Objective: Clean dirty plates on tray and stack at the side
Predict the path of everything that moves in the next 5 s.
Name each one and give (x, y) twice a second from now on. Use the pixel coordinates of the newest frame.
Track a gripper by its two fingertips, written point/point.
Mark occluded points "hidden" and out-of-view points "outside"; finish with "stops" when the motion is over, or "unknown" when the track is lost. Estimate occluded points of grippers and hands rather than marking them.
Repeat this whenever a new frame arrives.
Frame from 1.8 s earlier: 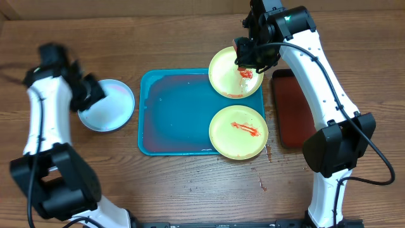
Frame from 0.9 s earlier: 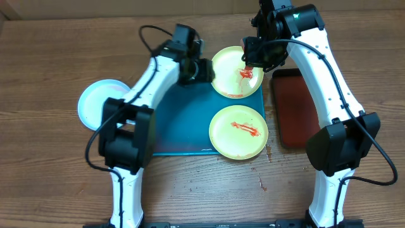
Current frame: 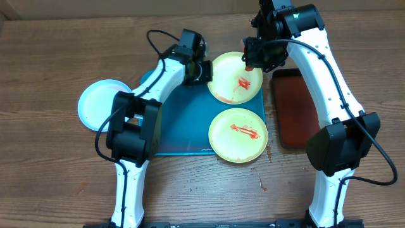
yellow plate with red blotch: (235, 78) (193, 89) (195, 93) (194, 93) (194, 92) (194, 92) (195, 93) stops
red sponge: (247, 55) (243, 53) (206, 80) (206, 88) (201, 94) (195, 101) (192, 103) (193, 100) (194, 99) (198, 106) (196, 100)
robot's left gripper: (208, 77)/(208, 77) (167, 92)/(167, 92) (170, 98)/(170, 98) (168, 97)/(168, 97) (168, 98)/(168, 98) (168, 98)/(168, 98) stops
robot's right gripper: (250, 66)/(250, 66) (245, 64)/(246, 64) (211, 88)/(211, 88) (209, 94)/(209, 94) (211, 100)/(211, 100) (200, 102)/(200, 102) (203, 110)/(203, 110) (219, 91)/(219, 91) (193, 106)/(193, 106) (216, 103)/(216, 103) (213, 91)/(213, 91)

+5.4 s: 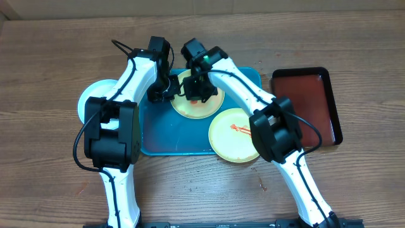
red sponge: (194, 94) (197, 101) (209, 94) (205, 99) (193, 101) (199, 98) (209, 94) (200, 96) (198, 101) (205, 100) (220, 77)
robot's right gripper: (193, 101)/(193, 101) (208, 104)/(208, 104) (215, 96)/(215, 96) (205, 104)/(205, 104) (190, 108)/(191, 108) (194, 94)/(194, 94) (217, 96)/(217, 96) (207, 100)/(208, 100) (190, 108)/(190, 108) (217, 104)/(217, 104) (222, 81)/(222, 81)

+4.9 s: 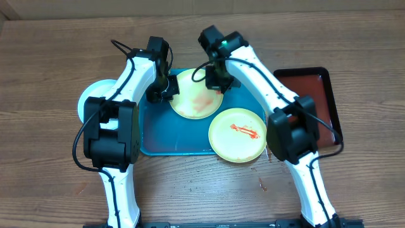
yellow plate with red blotch: (196, 94) (186, 85) (177, 76) (168, 68) (163, 63) (168, 78) (150, 86) (105, 89) (103, 104) (105, 106) (106, 105)
red sponge: (216, 84) (238, 53) (241, 53) (243, 54) stops
robot's left gripper: (170, 100)/(170, 100) (158, 81)/(158, 81) (143, 74)/(143, 74) (151, 64)/(151, 64) (150, 59)/(151, 59) (158, 67)/(158, 67) (130, 85)/(131, 85) (74, 101)/(74, 101) (77, 117)/(78, 117) (89, 105)/(98, 98) (168, 95)/(185, 90)
robot's right gripper: (221, 88)/(221, 88) (243, 62)/(243, 63) (245, 62)/(245, 62) stops

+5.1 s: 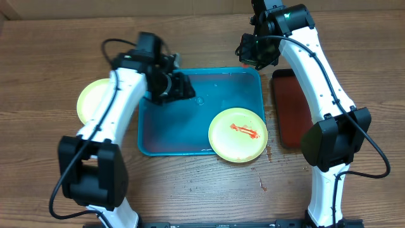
yellow plate with red streak: (238, 135) (238, 135) (239, 132) (221, 107) (221, 111) (221, 115) (220, 117) (208, 99) (204, 95) stops
red sponge: (244, 56) (244, 56) (244, 56) (244, 56) (242, 61) (241, 66) (239, 71) (235, 72) stops
robot's left gripper: (180, 97)/(194, 94) (200, 115)/(214, 113) (214, 127)/(214, 127) (195, 110)/(195, 110) (176, 116)/(192, 116) (189, 121)/(196, 119) (193, 120)/(194, 120) (182, 86)/(184, 87) (184, 77)/(185, 78) (166, 88)/(184, 91) (168, 95)/(180, 91)
robot's right gripper: (247, 63)/(247, 63) (247, 63)/(247, 64) (247, 64)/(247, 64) (247, 64)/(247, 64) (242, 69)/(242, 69) (241, 76)/(241, 76) (241, 77)/(241, 77) (235, 79)/(236, 79) stops

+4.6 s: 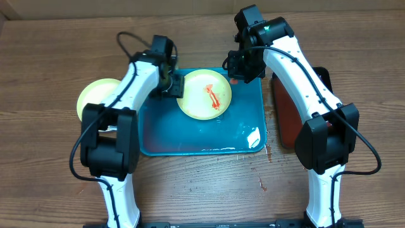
red sponge: (234, 73) (234, 72) (222, 74) (215, 88) (213, 96) (208, 97) (211, 96) (220, 89) (203, 101) (209, 99) (215, 98)
robot's left gripper: (162, 94)/(180, 93) (171, 96)/(180, 93) (177, 98)/(177, 98) stops
robot's right gripper: (235, 78)/(235, 78) (234, 78)/(235, 78) (224, 79)/(225, 79) (217, 95)/(218, 95) (220, 101)/(220, 101) (202, 106)/(202, 106) (219, 102)/(219, 102) (224, 95)/(224, 95) (205, 107)/(205, 107) (226, 102)/(226, 102) (227, 96)/(227, 96)

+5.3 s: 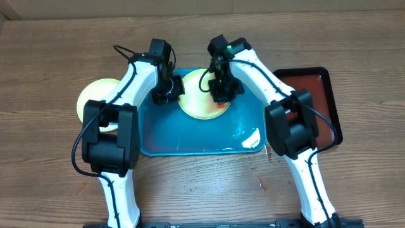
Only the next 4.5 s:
yellow plate with red streak: (204, 94) (203, 94) (203, 94) (203, 94) (203, 94) (204, 95) (205, 96) (205, 100) (187, 99) (181, 105)
red sponge: (219, 97) (195, 105) (199, 92) (215, 96) (202, 104) (211, 99) (220, 95) (231, 79) (241, 73) (242, 73)
robot's left gripper: (178, 99)/(178, 99) (178, 100)/(178, 100) (177, 100)/(177, 100) (177, 100)/(177, 100) (177, 100)/(177, 100) (177, 100)/(177, 100) (179, 100)/(179, 100) (178, 102)/(179, 102) (160, 94)/(160, 94) (153, 101)/(153, 101)
robot's right gripper: (219, 105)/(219, 105) (194, 112)/(194, 112) (201, 98)/(201, 98) (219, 104)/(219, 104) (202, 109)/(202, 109) (211, 90)/(211, 90) (229, 98)/(229, 98) (233, 84)/(233, 84) (244, 78)/(244, 78) (244, 79)/(244, 79)

